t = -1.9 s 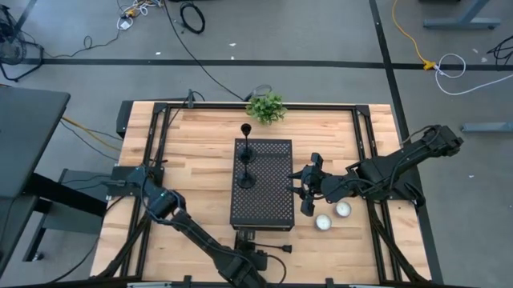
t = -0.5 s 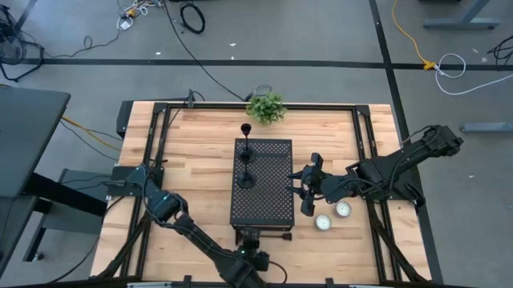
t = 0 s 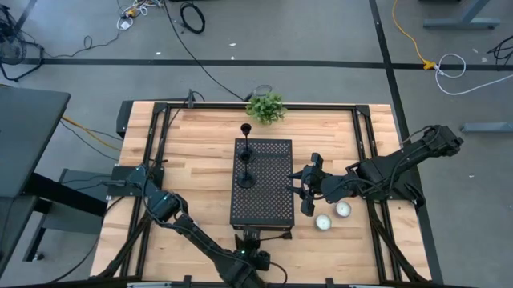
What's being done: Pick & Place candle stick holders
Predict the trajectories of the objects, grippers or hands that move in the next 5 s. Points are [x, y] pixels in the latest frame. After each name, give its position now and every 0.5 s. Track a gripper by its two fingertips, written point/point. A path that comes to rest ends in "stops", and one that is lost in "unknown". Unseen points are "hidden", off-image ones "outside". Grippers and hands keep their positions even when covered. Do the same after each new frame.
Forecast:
short black candlestick holder: [264, 239] [263, 240] [262, 250] [251, 252] [223, 217] [211, 208] [220, 203] [232, 205] [244, 205] stops
robot's left gripper: [260, 237]/[259, 242] [255, 234]/[255, 237] [258, 250]/[258, 250] [243, 245]/[243, 245] [220, 214]/[220, 214] [214, 206]/[214, 206] [230, 205]/[230, 205] [242, 207]/[242, 207] [253, 205]/[253, 206] stops

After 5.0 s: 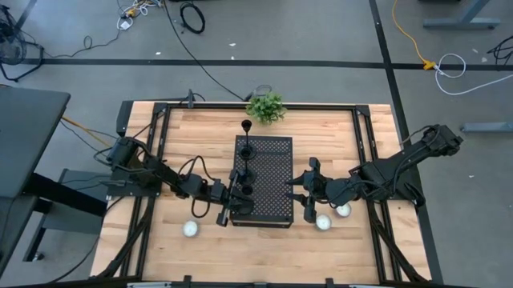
robot's left gripper: [254, 202]/[254, 202] [256, 202]/[256, 202] [257, 200]/[256, 205] [257, 198]/[253, 210] [251, 197]/[248, 208] [224, 207]/[219, 218] [213, 216]/[210, 224] [193, 226]/[193, 230] [180, 234]/[180, 236] [184, 247]/[184, 249] [184, 236]/[187, 248]

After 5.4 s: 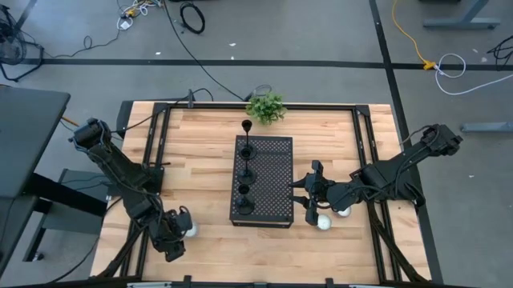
white round candle: [190, 229] [190, 229] [190, 229] [190, 229] [193, 231] [196, 231] [202, 234] [205, 236] [208, 236] stops
robot's left gripper: [183, 240]/[185, 252] [181, 229]/[186, 241] [181, 228]/[188, 242] [183, 226]/[190, 240] [185, 230]/[191, 245] [192, 226]/[196, 243] [202, 227]/[204, 244] [206, 229]/[209, 246] [207, 231]/[209, 245] [207, 234]/[209, 250] [207, 232]/[210, 252]

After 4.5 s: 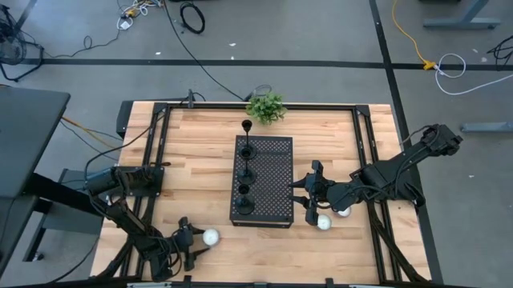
white round candle: [211, 237] [211, 237] [211, 237] [211, 237] [212, 241] [215, 250] [222, 257] [234, 264] [246, 260] [262, 215] [277, 166]
robot's left gripper: [207, 234]/[209, 250] [207, 232]/[210, 252] [207, 232]/[210, 252] [212, 229]/[216, 248] [215, 229]/[218, 245] [217, 240]/[218, 256] [231, 256]/[229, 276] [243, 256]/[242, 278] [257, 258]/[255, 282] [271, 213]/[271, 238] [282, 159]/[285, 179]
robot's right gripper: [286, 197]/[288, 186] [286, 197]/[288, 186] [286, 197]/[288, 186] [286, 197]/[288, 187] [285, 198]/[287, 188] [285, 209]/[286, 199] [282, 220]/[282, 210] [285, 225]/[284, 215] [287, 228]/[286, 217] [294, 238]/[292, 227] [295, 246]/[293, 234]

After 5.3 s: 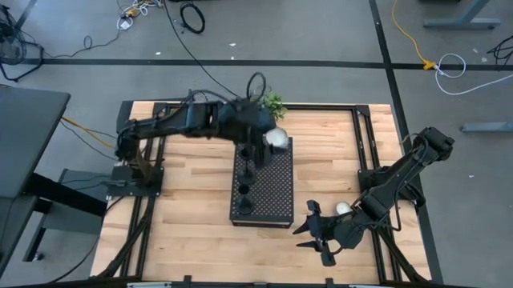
white round candle: [277, 139] [273, 126] [270, 113] [266, 100] [261, 92] [264, 94] [269, 104] [275, 113] [279, 125] [281, 133] [283, 140]
robot's left gripper: [281, 132]/[285, 149] [274, 109]/[278, 125] [268, 94]/[273, 108] [269, 97]/[271, 111] [267, 89]/[267, 103] [270, 93]/[268, 105] [277, 103]/[272, 116] [282, 115]/[275, 126] [290, 128]/[279, 139] [291, 133]/[280, 144] [293, 144]/[282, 154]
robot's right gripper: [296, 246]/[293, 235] [288, 231]/[287, 220] [287, 227]/[286, 216] [287, 223]/[287, 212] [288, 218]/[288, 207] [289, 214]/[290, 203] [289, 211]/[291, 200] [290, 209]/[292, 199] [291, 207]/[293, 197] stops

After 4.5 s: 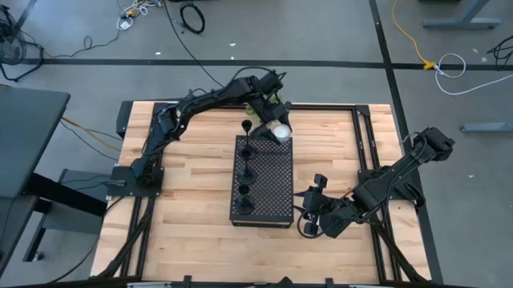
white round candle: [281, 133] [283, 140] [284, 147] stops
robot's left gripper: [291, 133]/[280, 144] [293, 144]/[282, 154] [292, 148]/[282, 157] [291, 149]/[281, 159] [291, 148]/[281, 158] [291, 148]/[281, 158] [291, 148]/[281, 158] [290, 148]/[281, 158] [290, 147]/[281, 157] [290, 146]/[280, 158] [293, 142]/[282, 156]

